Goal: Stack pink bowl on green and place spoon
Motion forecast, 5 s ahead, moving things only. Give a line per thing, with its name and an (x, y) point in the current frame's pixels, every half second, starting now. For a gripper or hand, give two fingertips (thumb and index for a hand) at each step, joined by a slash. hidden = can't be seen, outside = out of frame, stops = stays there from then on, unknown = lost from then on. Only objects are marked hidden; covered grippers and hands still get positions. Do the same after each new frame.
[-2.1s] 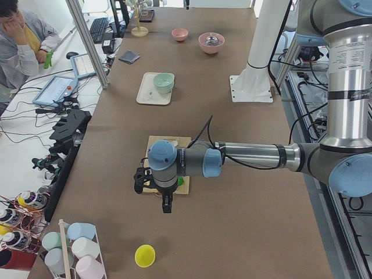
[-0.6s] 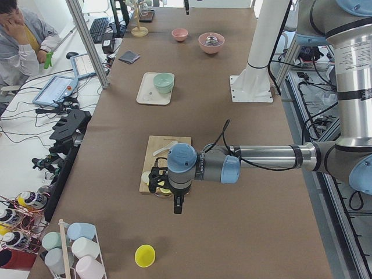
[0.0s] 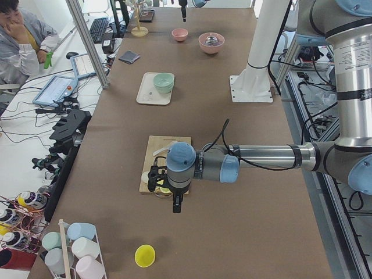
small pink bowl: (180, 34) (180, 34) (180, 34) (178, 35) (170, 37) (159, 43) (161, 60) (162, 73) (163, 76) stops
hand on the left: (6, 26)/(14, 16) (14, 25)/(18, 18) (15, 25)/(20, 18) (14, 25)/(18, 18) (11, 26)/(13, 20) (6, 29)/(9, 24) (6, 29)/(8, 25) (5, 30)/(8, 25) (6, 29)/(8, 25) (23, 36)/(26, 31) (50, 48)/(55, 42)
hand on the right: (47, 54)/(45, 60) (47, 54)/(45, 60) (47, 54)/(45, 60) (47, 54)/(45, 60) (47, 54)/(45, 60) (47, 54)/(45, 60) (47, 54)/(45, 60) (47, 54)/(45, 60) (47, 54)/(45, 60) (44, 53)/(42, 58) (40, 51)/(37, 54)
robot's left gripper: (177, 208)/(179, 186) (177, 207)/(179, 186) (176, 206)/(179, 185) (176, 206)/(178, 184) (174, 195)/(175, 175) (171, 172)/(170, 154) (168, 163)/(167, 146) (168, 162)/(166, 145) (166, 164)/(165, 147) (164, 156)/(161, 142) (166, 151)/(163, 141)
robot's right gripper: (184, 23)/(183, 19) (181, 29)/(181, 25) (178, 32)/(178, 28) (179, 33)/(179, 32) (173, 33)/(173, 33) (161, 41)/(161, 41) (165, 61)/(165, 61) (168, 70)/(168, 70) (168, 71)/(169, 71) (160, 66)/(166, 62) (159, 59)/(166, 55)

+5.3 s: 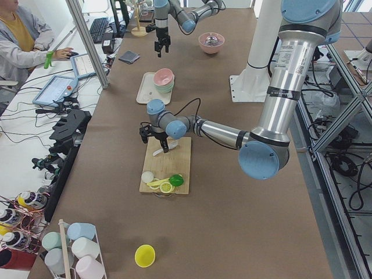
white spoon: (166, 148) (165, 126) (163, 105) (162, 83) stops
hand on the right: (37, 49)/(34, 52) (40, 47)/(37, 51) (43, 45)/(41, 51) (46, 43)/(45, 50) stops
robot's left gripper: (166, 153)/(164, 145) (164, 149)/(163, 147) (159, 120)/(158, 118) (160, 87)/(159, 85) (159, 76)/(158, 75) (161, 78)/(159, 72) (167, 102)/(166, 91) (161, 142)/(167, 128) (158, 193)/(168, 175) (161, 201)/(171, 182) (169, 193)/(176, 173)
robot's right gripper: (160, 58)/(167, 54) (160, 56)/(166, 52) (160, 42)/(167, 39) (170, 28)/(173, 24) (177, 25)/(178, 20) (178, 24)/(180, 20) (178, 21)/(179, 17) (178, 15)/(177, 11) (179, 15)/(178, 10) (181, 15)/(179, 10) (187, 15)/(184, 11)

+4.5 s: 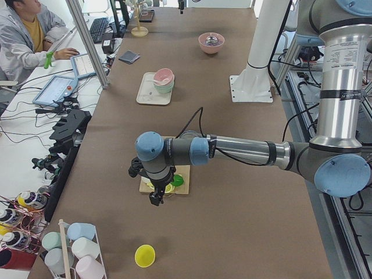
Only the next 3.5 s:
hand on the left: (72, 56)/(79, 53) (72, 56)/(79, 53) (72, 56)/(79, 53) (72, 56)/(79, 53) (72, 56)/(79, 53) (72, 55)/(79, 52) (70, 54)/(77, 48) (69, 52)/(76, 45)
robot's left gripper: (161, 202)/(171, 182) (169, 193)/(176, 173) (166, 197)/(174, 177) (159, 206)/(167, 186) (160, 206)/(165, 186) (161, 206)/(166, 185) (163, 201)/(167, 180) (164, 199)/(168, 178)
robot's right gripper: (181, 15)/(179, 10) (186, 15)/(184, 11) (190, 12)/(188, 7) (189, 11)/(187, 5) (188, 12)/(186, 5) stops

